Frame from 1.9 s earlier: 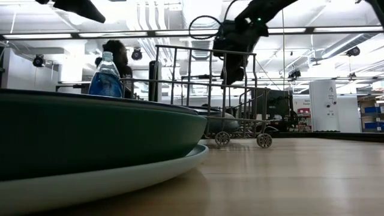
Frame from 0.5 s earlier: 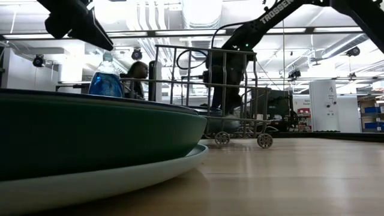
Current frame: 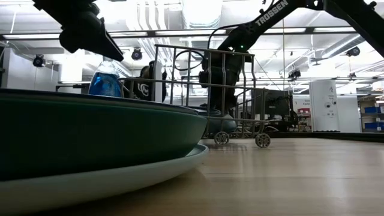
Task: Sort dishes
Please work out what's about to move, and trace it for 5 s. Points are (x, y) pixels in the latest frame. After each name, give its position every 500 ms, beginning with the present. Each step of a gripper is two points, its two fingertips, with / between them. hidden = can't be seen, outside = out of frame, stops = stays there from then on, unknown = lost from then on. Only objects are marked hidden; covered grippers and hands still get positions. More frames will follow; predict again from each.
wheeled wire dish rack: (196, 103) (194, 103) (190, 102) (187, 101) (190, 102) (191, 102) (192, 102) (193, 102) (194, 102) stops
robot's left gripper: (121, 56)/(122, 59) (124, 67)/(124, 71) (134, 80)/(134, 83) (135, 87)/(135, 90) (138, 86)/(139, 88) (140, 85)/(141, 88) (141, 85)/(142, 88) (143, 84)/(144, 86) (144, 88)/(145, 90) stops
robot's right gripper: (209, 111)/(213, 120) (207, 111)/(211, 121) (205, 109)/(206, 117) (187, 95)/(185, 102) (186, 112)/(183, 119) (189, 107)/(184, 117) (192, 93)/(186, 106) (185, 98)/(180, 108) (188, 106)/(183, 117) (190, 87)/(184, 102) (187, 94)/(183, 105)

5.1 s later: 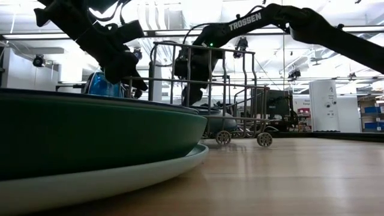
blue-grey plate: (201, 119) (201, 115) (201, 115) (203, 119) (203, 119) (203, 119) (204, 117) (206, 114) (208, 110) (204, 104) (202, 97)
wheeled wire dish rack: (196, 102) (198, 102) (200, 103) (201, 103) (201, 103) (200, 102) (201, 102) (203, 103) stops
robot's left gripper: (144, 88)/(145, 90) (143, 89)/(145, 91) (143, 87)/(145, 89) (153, 72)/(153, 74) (160, 84)/(160, 82) (159, 101)/(159, 100) (163, 115)/(163, 115) (173, 116)/(173, 116) (175, 108)/(175, 108) stops
robot's right gripper: (187, 98)/(183, 109) (192, 105)/(187, 117) (195, 89)/(188, 105) (199, 83)/(192, 98) (211, 73)/(205, 86) (220, 79)/(219, 82) (227, 109)/(227, 109) (221, 117)/(221, 117) (216, 106)/(216, 106) (214, 95)/(214, 97) (215, 75)/(212, 90)

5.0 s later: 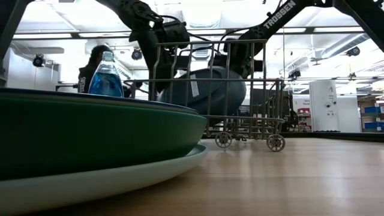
blue-grey plate: (202, 97) (205, 104) (211, 110) (198, 105) (201, 92) (215, 64) (233, 40) (244, 31) (239, 18) stops
robot's left gripper: (173, 107)/(174, 107) (171, 108)/(171, 108) (171, 108)/(171, 108) (173, 107)/(173, 107) (171, 77)/(172, 77) (170, 58)/(171, 57) (183, 18)/(184, 14) (185, 12)/(186, 6) (203, 10)/outside (204, 18)/(205, 4) (214, 27)/(216, 14)
robot's right gripper: (215, 75)/(212, 90) (219, 57)/(212, 81) (219, 80)/(214, 99) (217, 83)/(215, 89) (223, 65)/(223, 66) (233, 48)/(233, 48) (250, 47)/(250, 47) (266, 43)/(266, 43) (264, 32)/(264, 32) stops

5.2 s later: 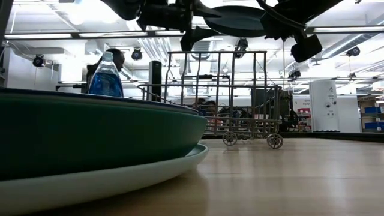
blue-grey plate: (238, 21) (237, 20) (237, 19) (234, 17) (232, 14) (234, 13) (242, 11) (247, 3) (249, 7) (250, 19) (253, 33)
robot's left gripper: (218, 31)/(220, 18) (220, 25)/(220, 12) (219, 24)/(219, 24) (219, 20)/(219, 20) (210, 27)/(210, 27) (211, 29)/(211, 29) (217, 21)/(217, 21) (222, 13)/(222, 13) (218, 18)/(221, 11) (192, 38)/(194, 33) (175, 51)/(173, 46)
robot's right gripper: (265, 34)/(265, 34) (265, 33)/(265, 33) (265, 34)/(264, 33) (260, 33)/(258, 21) (261, 32)/(267, 16) (283, 27)/(294, 29) outside/(285, 13) outside outside (268, 9)/(268, 9) (267, 35)/(268, 35)

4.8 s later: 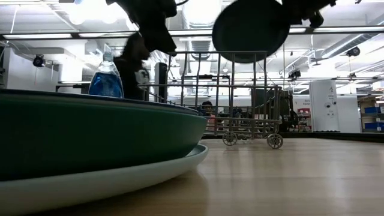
blue-grey plate: (251, 30) (256, 37) (258, 42) (258, 42) (258, 42) (262, 49) (267, 59) (269, 54) (284, 69) (287, 85) (277, 90)
wheeled wire dish rack: (211, 106) (211, 106) (211, 106) (212, 105) (216, 105) (217, 105) (224, 105) (235, 105) (238, 105) (234, 105) (226, 104)
robot's left gripper: (174, 54)/(174, 49) (176, 50)/(173, 46) (176, 50)/(173, 43) (180, 63)/(178, 55) (205, 56)/(205, 47) (205, 46)/(205, 37) (155, 60)/(155, 55) (156, 84)/(156, 80) (156, 92)/(157, 88) (167, 97)/(168, 93) (152, 108)/(154, 105)
robot's right gripper: (268, 25)/(269, 25) (268, 39)/(269, 39) (274, 38)/(275, 38) (274, 38)/(275, 39) (275, 38)/(275, 39) (278, 41)/(278, 42) (283, 54)/(284, 55) (280, 46)/(281, 46) (304, 58)/(305, 57) (295, 71)/(295, 71) (287, 75)/(288, 75)

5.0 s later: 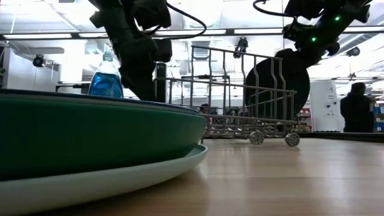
blue-grey plate: (277, 90) (277, 93) (279, 95) (283, 95) (285, 84) (301, 89) (307, 90) stops
wheeled wire dish rack: (226, 104) (217, 105) (211, 103) (217, 97) (219, 98) (223, 98) (230, 99) (236, 101) (236, 101) (236, 101) (232, 102)
green bowl: (84, 138) (84, 138) (82, 138) (74, 139) stops
navy dish: (83, 107) (83, 107) (81, 106) (73, 103) stops
white plate: (87, 175) (87, 175) (86, 177) (82, 182) stops
robot's left gripper: (152, 108)/(154, 105) (141, 107)/(142, 106) (134, 104)/(135, 104) (132, 92)/(133, 94) (132, 82)/(133, 81) (135, 98)/(136, 100) (148, 92)/(150, 95) (153, 85)/(155, 87) (163, 45)/(156, 40) (179, 50)/(173, 43) (180, 79)/(177, 75)
robot's right gripper: (287, 75)/(288, 75) (287, 77)/(288, 77) (288, 79)/(289, 79) (296, 79)/(297, 79) (294, 64)/(294, 64) (317, 71)/(317, 71) stops

